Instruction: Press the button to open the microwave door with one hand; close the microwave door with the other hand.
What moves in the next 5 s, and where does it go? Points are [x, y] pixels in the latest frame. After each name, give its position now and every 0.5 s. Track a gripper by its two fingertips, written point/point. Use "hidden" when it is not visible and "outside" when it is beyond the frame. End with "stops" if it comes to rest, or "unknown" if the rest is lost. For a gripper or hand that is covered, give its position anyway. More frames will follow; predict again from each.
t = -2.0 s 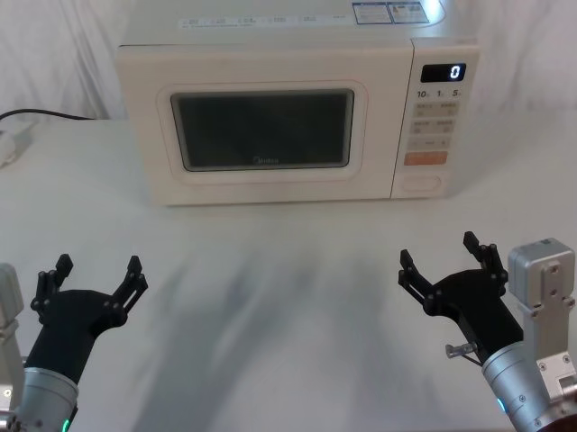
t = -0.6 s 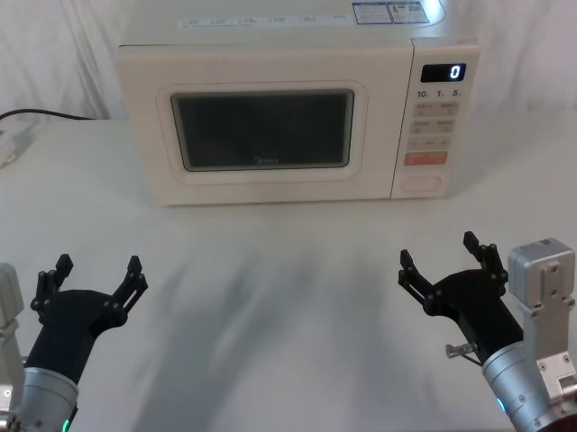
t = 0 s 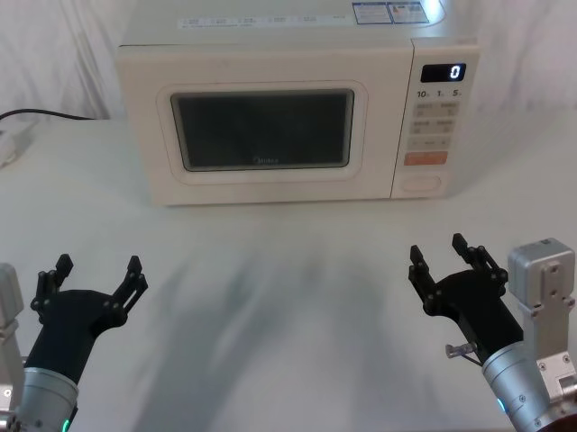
robot's right gripper: [415, 247]/[454, 238] [431, 246]/[442, 243] [436, 247]/[438, 246] [430, 244]/[432, 243] [432, 219]/[434, 219] [436, 197]/[438, 196] [431, 184]/[433, 184] [428, 179]/[429, 179] stops

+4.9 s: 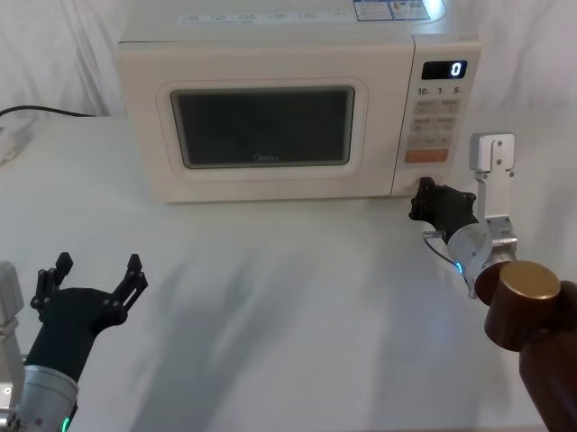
microwave door with dark window: [268, 124] [268, 124] [268, 124] [269, 128] [255, 145] [220, 183] [191, 213] stops
robot's right gripper: [423, 182]/[425, 182] [425, 180]/[426, 180] [424, 179]/[426, 179] [424, 178]/[426, 178] [425, 176]/[426, 176] [429, 183]/[430, 183] [429, 195]/[431, 195] [423, 205]/[424, 205] [423, 216]/[425, 216] [452, 217]/[454, 216] [462, 214]/[463, 214]

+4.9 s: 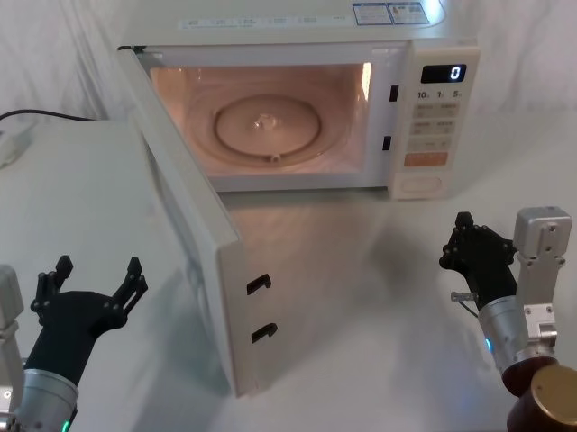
robot's left gripper: [73, 264]/[137, 265] [73, 264]/[137, 265] [73, 264]/[137, 265] [73, 264]/[137, 265] [74, 264]/[137, 265] [74, 264]/[137, 265] [88, 263]/[123, 264] [101, 267]/[107, 267] [103, 268]/[105, 268] [104, 261]/[106, 261] [112, 224]/[114, 224]
robot's right gripper: [462, 214]/[463, 214] [458, 213]/[466, 213] [445, 211]/[476, 210] [433, 212]/[488, 210] stops

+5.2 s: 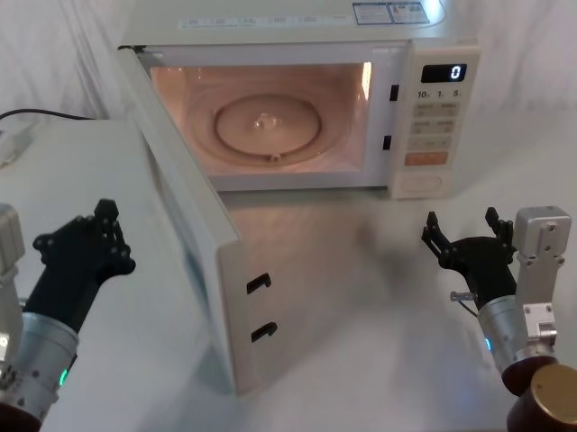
microwave door with dark window: [188, 214] [188, 214] [188, 214] [210, 202] [232, 189] [250, 175] [260, 161] [266, 149] [269, 139] [269, 131] [269, 129]
robot's left gripper: [112, 208]/[114, 208] [126, 182]/[128, 182] [152, 170]/[154, 170] [183, 164]/[185, 164] [211, 144]/[213, 145] [232, 130]/[234, 131] [255, 115]/[257, 116] [265, 106]/[267, 106] [276, 90]/[277, 91] [275, 84]/[277, 85] [275, 82]/[276, 83]

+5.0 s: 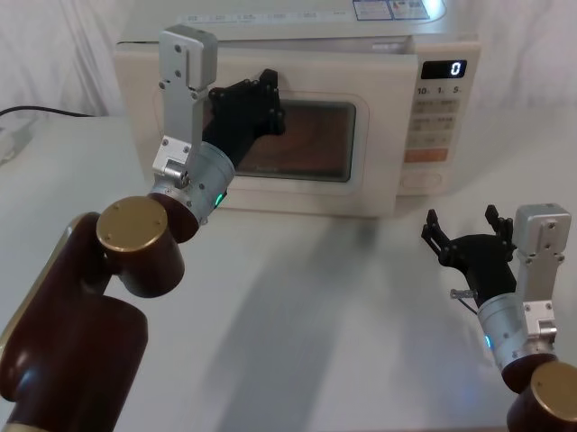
robot's left gripper: [275, 82]/[276, 83] [276, 80]/[278, 81] [278, 81]/[280, 82] [278, 78]/[280, 79] [282, 78]/[283, 79] [286, 77]/[287, 78] [288, 75]/[289, 76] [291, 78]/[293, 78] [266, 104]/[268, 104] [224, 138]/[226, 138] [186, 187]/[188, 187]

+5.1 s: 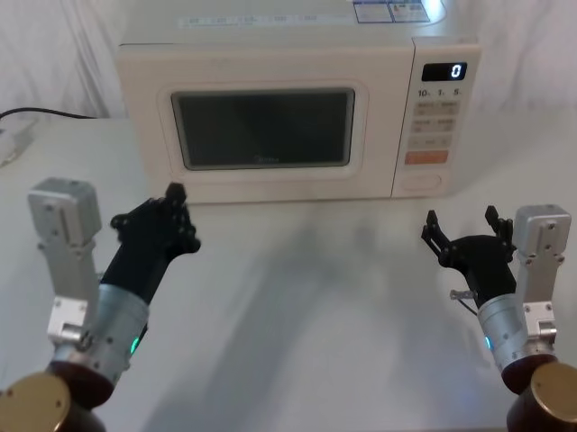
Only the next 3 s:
robot's left gripper: [179, 197]/[181, 197] [162, 226]/[163, 226] [161, 223]/[168, 223] [150, 218]/[184, 221] [137, 217]/[197, 223] stops

